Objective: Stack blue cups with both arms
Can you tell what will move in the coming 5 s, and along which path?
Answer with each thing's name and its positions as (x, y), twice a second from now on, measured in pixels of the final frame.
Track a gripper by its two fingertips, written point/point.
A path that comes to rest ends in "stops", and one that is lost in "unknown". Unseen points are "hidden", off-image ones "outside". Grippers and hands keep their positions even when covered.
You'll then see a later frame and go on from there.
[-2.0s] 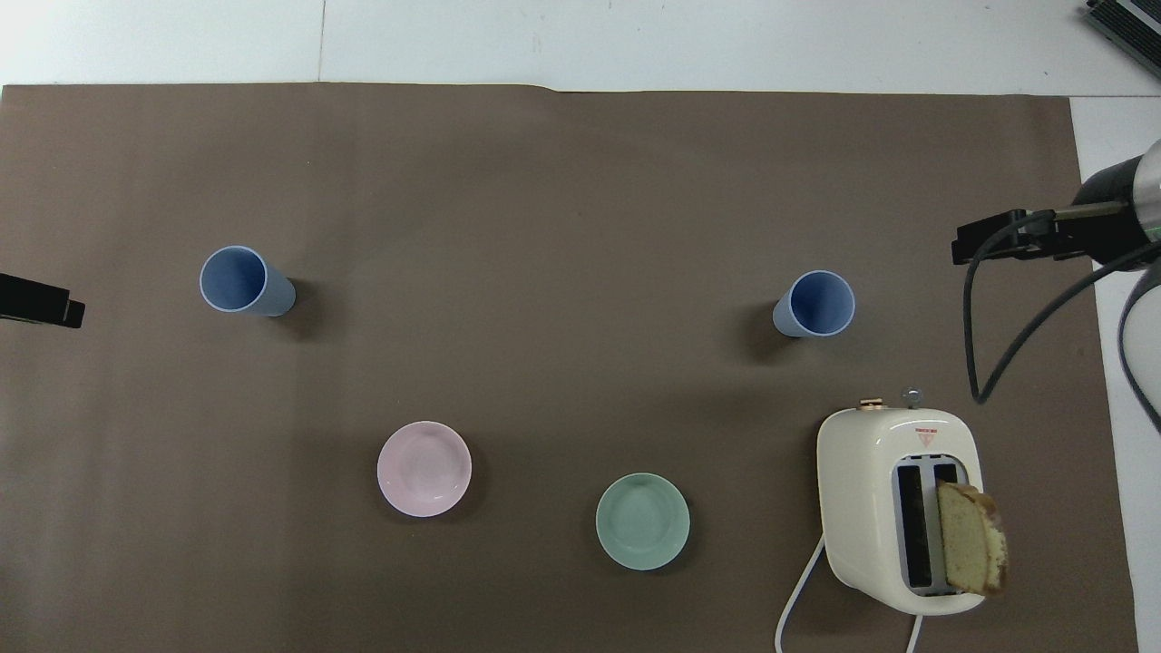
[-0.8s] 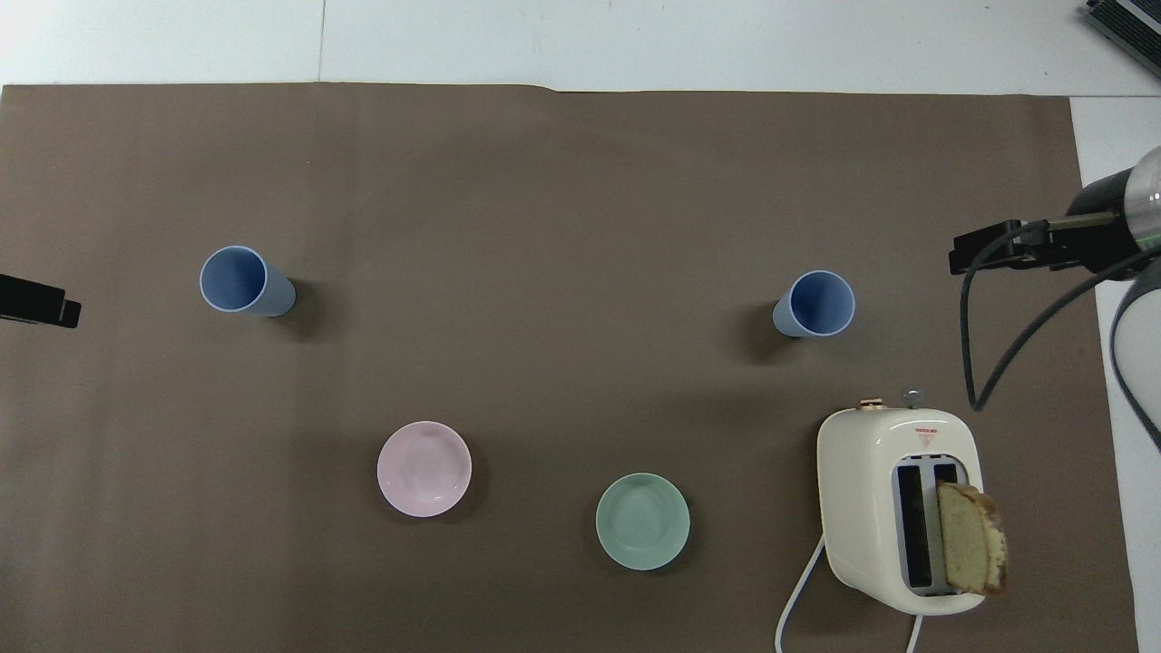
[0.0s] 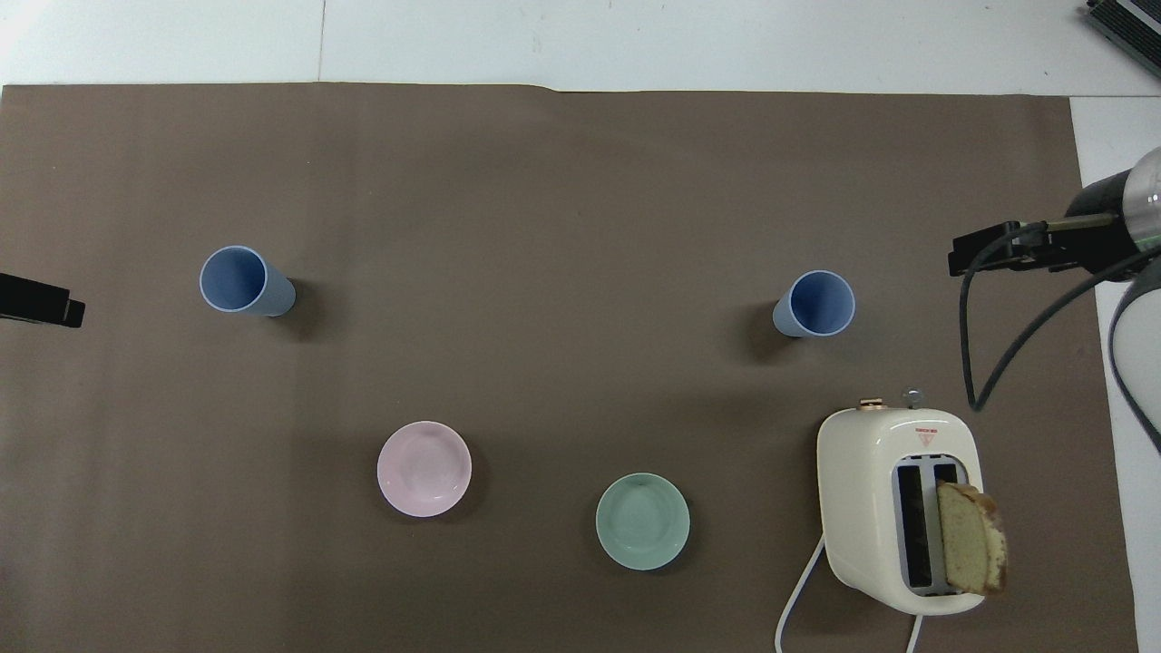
robot's left gripper: (69, 313)/outside (67, 303)/outside (67, 300)/outside (67, 300)/outside (67, 300)/outside (67, 298)/outside (69, 290)/outside (88, 268)/outside (138, 246)/(47, 237) (184, 273)/(103, 265) (215, 293)/(143, 286)

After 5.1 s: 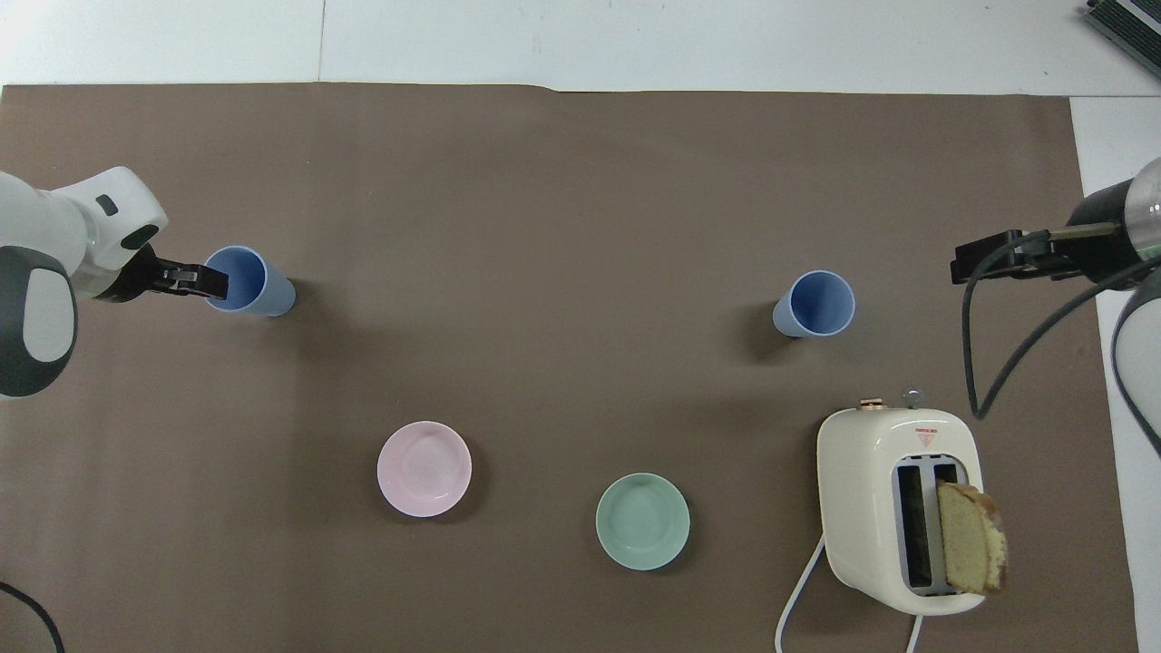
blue cup: (247, 281) (247, 281) (246, 280) (282, 278) (387, 282) (491, 310) (532, 321) stops
robot's left gripper: (217, 291)/(150, 284) (236, 281)/(190, 278) (218, 279)/(215, 279) (210, 264)/(207, 264) (360, 281)/(357, 280) (462, 308)/(459, 308) (509, 323)/(495, 324) (505, 305)/(438, 312) (377, 303)/(294, 305) (213, 287)/(118, 282) (135, 287)/(33, 281)
robot's right gripper: (1048, 269)/(958, 272) (1048, 270)/(958, 273) (1048, 270)/(958, 273) (1048, 270)/(958, 273) (1048, 270)/(958, 273) (1048, 271)/(958, 273) (1048, 277)/(958, 279) (1052, 278)/(962, 279) (1036, 294)/(951, 293) (921, 283)/(849, 289) (883, 288)/(818, 293)

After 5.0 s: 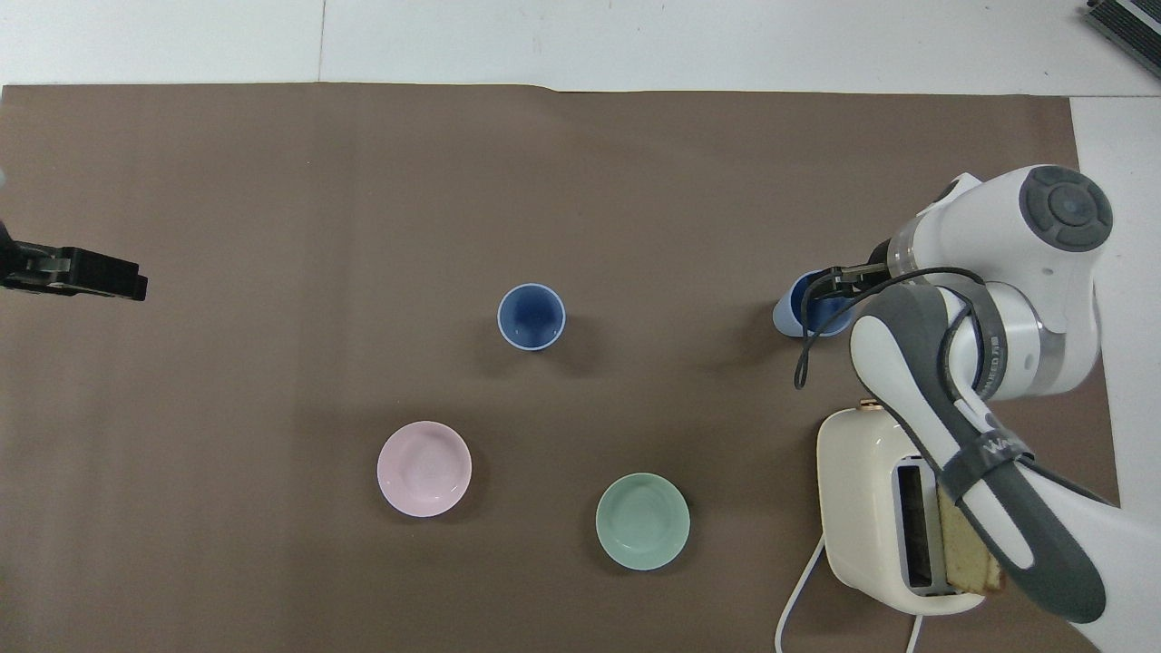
blue cup: (815, 305) (814, 305) (798, 283) (695, 268) (573, 262) (518, 295) (523, 301) (526, 307) stops
robot's right gripper: (883, 288)/(818, 293) (852, 296)/(821, 298) (827, 278)/(824, 279) (736, 250)/(733, 250) (615, 257)/(612, 257) (559, 291)/(556, 291) (563, 297)/(559, 297) (568, 299)/(553, 298) (615, 286)/(543, 279) (726, 268)/(643, 258) (886, 252)/(790, 248)

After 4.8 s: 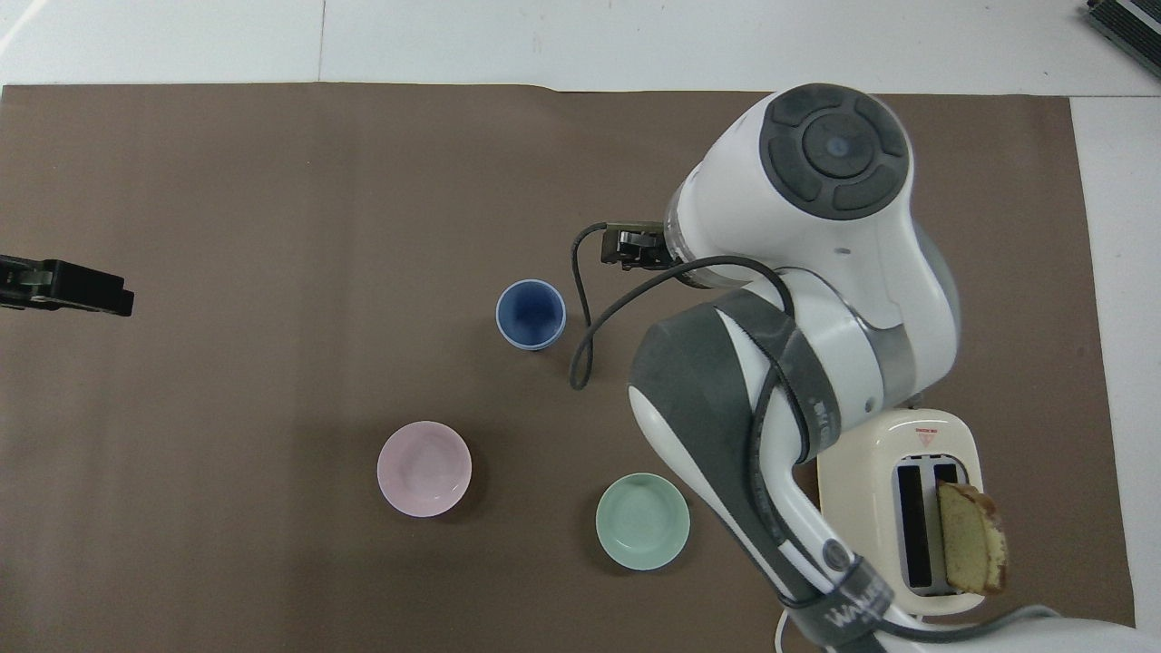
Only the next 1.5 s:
robot's right gripper: (810, 259)/(720, 254) (997, 242)/(897, 238) (1061, 269)/(966, 264) (1067, 287)/(974, 281)

